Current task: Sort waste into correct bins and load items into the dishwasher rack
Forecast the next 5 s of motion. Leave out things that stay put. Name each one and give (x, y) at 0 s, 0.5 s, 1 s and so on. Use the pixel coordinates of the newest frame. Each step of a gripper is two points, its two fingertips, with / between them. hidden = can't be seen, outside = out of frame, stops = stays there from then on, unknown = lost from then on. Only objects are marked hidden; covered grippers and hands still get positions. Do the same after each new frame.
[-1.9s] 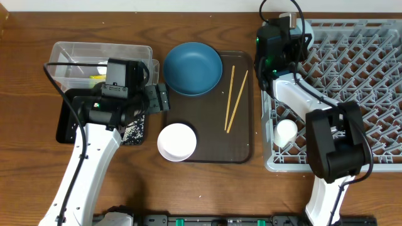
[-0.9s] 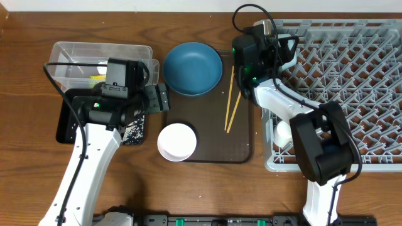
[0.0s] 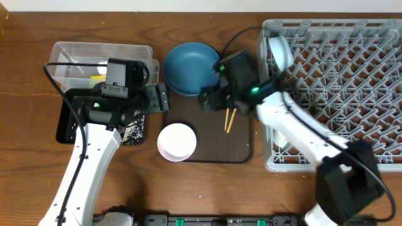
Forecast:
small pinkish white bowl: (177, 142) (177, 141) (191, 129) (273, 77) (317, 70) (315, 78) (308, 78) hidden hidden hidden (283, 100)
robot's right gripper: (198, 101)/(222, 97) (192, 134)/(202, 134) (209, 128)/(209, 128) (309, 85)/(309, 85) (329, 84)/(329, 84) (317, 75)/(317, 75) (315, 76)/(315, 76) (305, 84)/(312, 82) (281, 90)/(299, 84) (239, 60)/(256, 58) (219, 75)/(227, 75)

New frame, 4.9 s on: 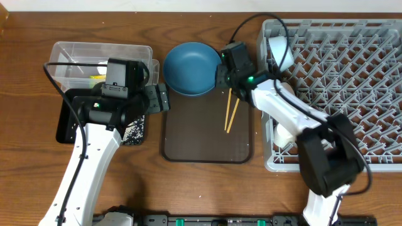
large dark blue bowl: (192, 68) (193, 80) (208, 65) (301, 34) (368, 37) (374, 49) (369, 53) (361, 55) (353, 57) (343, 62) (332, 67)
robot's right gripper: (219, 72)/(228, 73) (220, 83)/(223, 83) (227, 77)/(227, 77) (376, 23)/(376, 23) outside outside (401, 28)/(401, 28) (378, 34)/outside (363, 16)/(401, 4) (288, 41)/(322, 29) (215, 79)/(242, 71)

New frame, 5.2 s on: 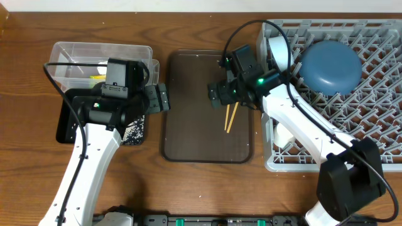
wooden chopstick: (237, 102) (237, 102) (238, 102) (238, 102) (237, 104) (243, 79) (249, 54) (295, 49) (311, 64) (303, 83) (303, 83)
robot's right gripper: (211, 94)/(238, 88) (218, 96)/(239, 95) (226, 106)/(237, 107) (234, 115)/(239, 116) (236, 121)/(236, 121) (232, 89)/(232, 89) (256, 77)/(256, 77) (300, 70)/(300, 70) (316, 85)/(316, 85) (309, 102)/(314, 101) (276, 66)/(294, 62)

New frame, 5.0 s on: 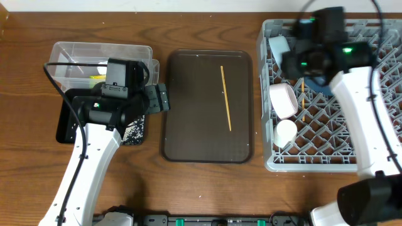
wooden chopstick: (226, 99) (226, 99) (226, 99) (229, 99) (234, 99) (292, 60) (318, 91) (307, 102) stops
robot's right gripper: (276, 66)/(294, 62) (224, 93)/(233, 89) (226, 102)/(233, 99) (230, 103)/(231, 102) (237, 98)/(237, 98) (305, 71)/(305, 71) (319, 95)/(319, 95) (308, 95)/(326, 94) (277, 74)/(303, 70) (288, 80)/(327, 77) (309, 95)/(353, 94)

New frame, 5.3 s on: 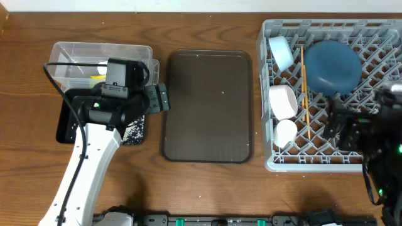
robot's left gripper: (139, 99)/(167, 95) (139, 99)/(167, 95) (139, 99)/(167, 95) (139, 99)/(167, 95) (139, 99)/(167, 95) (132, 91)/(162, 90) (113, 112)/(144, 113) (111, 129)/(140, 128) stops
robot's right gripper: (331, 96)/(382, 100) (315, 102)/(354, 106) (297, 126)/(330, 128) stops

